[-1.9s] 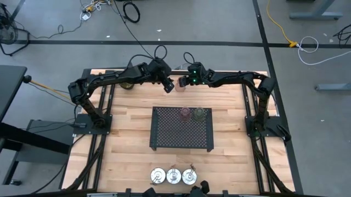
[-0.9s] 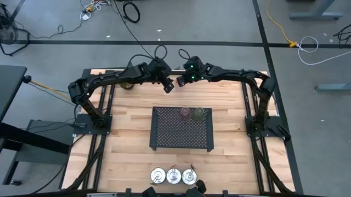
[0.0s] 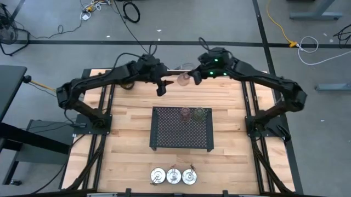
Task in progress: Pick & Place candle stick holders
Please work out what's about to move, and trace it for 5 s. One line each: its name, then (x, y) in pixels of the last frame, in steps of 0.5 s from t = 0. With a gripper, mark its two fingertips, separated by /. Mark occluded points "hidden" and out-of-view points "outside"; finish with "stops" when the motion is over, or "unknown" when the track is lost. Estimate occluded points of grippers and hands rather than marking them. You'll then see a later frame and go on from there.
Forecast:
pink glass candlestick holder: (184, 79) (184, 85) (183, 90) (182, 93) (181, 93) (174, 98) (165, 106) (165, 111) (169, 112) stops
robot's left gripper: (172, 76)/(174, 82) (179, 75)/(182, 84) (184, 84)/(187, 95) (188, 88)/(189, 93) (188, 88)/(189, 93) (180, 94)/(181, 99) (168, 102)/(169, 107) (170, 104)/(171, 108) (174, 107)/(175, 112) stops
robot's right gripper: (187, 74)/(187, 74) (189, 79)/(189, 79) (186, 85)/(186, 85) (186, 88)/(186, 88) (186, 89)/(187, 88) (202, 86)/(201, 83) (212, 82)/(213, 79) stops

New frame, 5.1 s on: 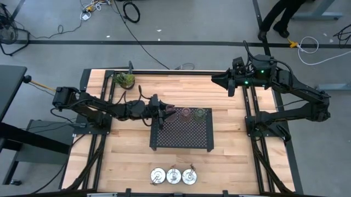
robot's left gripper: (175, 106)/(176, 111) (175, 105)/(176, 110) (175, 104)/(176, 109) (174, 102)/(177, 109) (174, 96)/(175, 103) (170, 101)/(172, 112) (156, 142)/(161, 150) (145, 165)/(150, 173) (149, 164)/(154, 174) (160, 167)/(164, 181) (157, 173)/(159, 187)
robot's right gripper: (211, 80)/(212, 77) (211, 80)/(212, 77) (211, 80)/(212, 77) (211, 80)/(212, 77) (211, 80)/(212, 77) (211, 81)/(212, 79) (211, 85)/(211, 81) (211, 87)/(212, 84) stops

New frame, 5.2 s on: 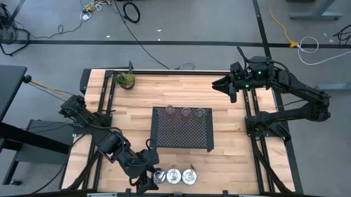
robot's left gripper: (156, 173)/(158, 190) (157, 168)/(161, 184) (154, 166)/(159, 181) (155, 164)/(161, 179) (154, 165)/(159, 181) (154, 167)/(158, 183) (158, 168)/(161, 184) (156, 169)/(159, 186) (156, 169)/(159, 185) (155, 171)/(158, 187) (155, 171)/(158, 187)

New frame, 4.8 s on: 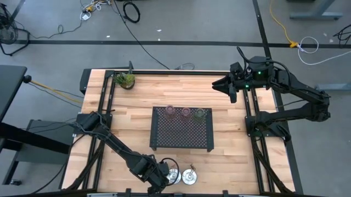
silver candle holder with handle: hidden hidden hidden hidden hidden hidden hidden hidden hidden (156, 175) (156, 167)
robot's left gripper: (155, 172)/(157, 188) (156, 172)/(159, 188) (158, 173)/(161, 190) (159, 173)/(161, 190) (159, 174)/(161, 190) (159, 171)/(162, 187) (159, 170)/(162, 186) (158, 170)/(161, 185) (157, 170)/(160, 185) (154, 166)/(158, 181) (155, 163)/(159, 179)

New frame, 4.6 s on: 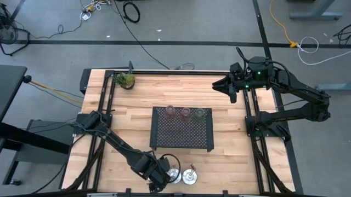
silver candle holder with handle: (156, 175) (156, 165) (156, 156) (169, 140) (178, 132) (182, 132) (184, 132) stops
robot's left gripper: (155, 167)/(158, 182) (156, 162)/(160, 178) (157, 149)/(161, 165) (168, 129)/(172, 143) (180, 121)/(184, 135) (182, 124)/(186, 137) (184, 121)/(189, 135) (184, 122)/(189, 136) (183, 125)/(188, 139) (180, 117)/(185, 131) (164, 136)/(171, 152)

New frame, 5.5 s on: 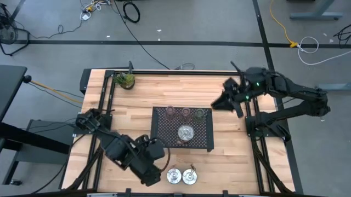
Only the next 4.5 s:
silver candle holder with handle: (189, 176) (189, 176) (189, 176) (189, 176) (189, 176) (189, 176) (189, 176) (188, 178) (185, 180) (182, 180)
robot's left gripper: (156, 152)/(161, 170) (160, 151)/(166, 170) (180, 155)/(184, 177) (187, 148)/(191, 171) (189, 143)/(194, 165) stops
robot's right gripper: (212, 109)/(211, 106) (223, 149)/(222, 146) (247, 180)/(246, 178) (230, 163)/(230, 162) (217, 171)/(217, 170) (209, 184)/(208, 180) (200, 181)/(198, 167) (196, 182)/(195, 167) (187, 190)/(186, 174) (182, 187)/(182, 171)

